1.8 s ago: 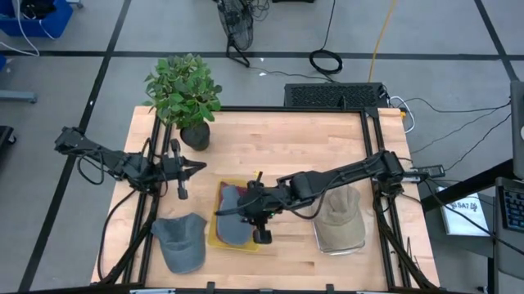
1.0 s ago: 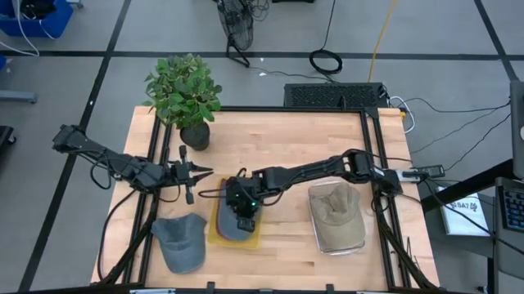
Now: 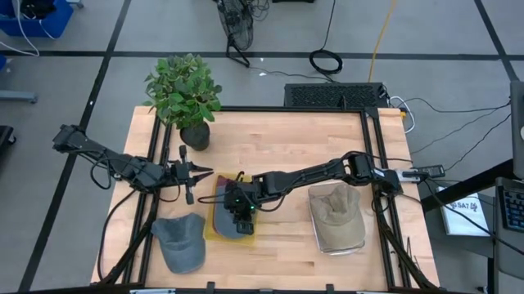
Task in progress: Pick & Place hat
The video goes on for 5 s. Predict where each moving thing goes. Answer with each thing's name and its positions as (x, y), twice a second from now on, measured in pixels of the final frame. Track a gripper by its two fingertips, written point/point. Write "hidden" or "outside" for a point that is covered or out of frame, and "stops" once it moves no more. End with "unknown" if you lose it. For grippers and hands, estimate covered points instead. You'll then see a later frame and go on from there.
robot's left gripper: (214, 170)/(215, 172) (214, 170)/(215, 172) (215, 176)/(215, 178) (215, 177)/(215, 179) (215, 177)/(215, 180) (215, 176)/(215, 179) (206, 181)/(206, 181) (190, 207)/(191, 207) (180, 241)/(180, 241) (178, 236)/(182, 248) (180, 231)/(184, 250)
robot's right gripper: (233, 221)/(233, 213) (228, 220)/(227, 209) (246, 205)/(245, 199) (282, 199)/(282, 198) (316, 184)/(316, 184) (329, 175)/(329, 175) stops

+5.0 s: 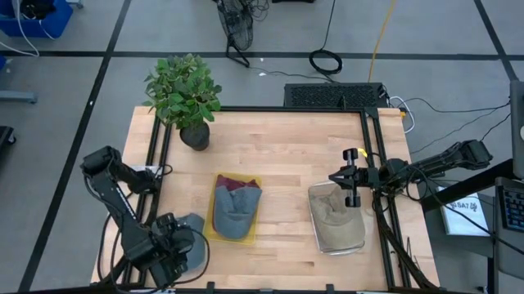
blue-grey baseball cap: (181, 242) (181, 242) (181, 242) (181, 241) (181, 239) (186, 233) (205, 219) (224, 204) (240, 194) (238, 202) (237, 208)
robot's left gripper: (180, 231)/(184, 250) (177, 233)/(182, 251) (178, 234)/(183, 251) (179, 240)/(180, 248) (176, 246)/(176, 247) (183, 241)/(183, 242) (203, 243)/(203, 244) (215, 230)/(215, 231) (236, 196)/(236, 196) (234, 206)/(234, 207) (235, 212)/(235, 212)

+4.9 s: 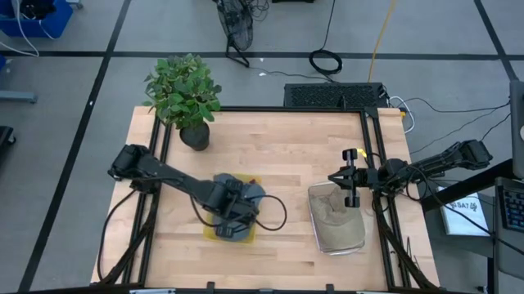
robot's left gripper: (235, 212)/(235, 212) (233, 219)/(233, 220) (234, 221)/(234, 222) (234, 220)/(233, 225) (233, 212)/(232, 226) (230, 204)/(226, 214) (218, 180)/(218, 181) (210, 177)/(210, 177) (198, 170)/(198, 170) (198, 180)/(198, 180) (202, 184)/(202, 184)
robot's right gripper: (329, 176)/(329, 176) (329, 176)/(329, 176) (329, 176)/(329, 176) (328, 176)/(328, 176) (328, 176)/(328, 176) (328, 176)/(328, 176) (326, 177)/(326, 177) (325, 172)/(325, 172) (336, 165)/(336, 165) stops

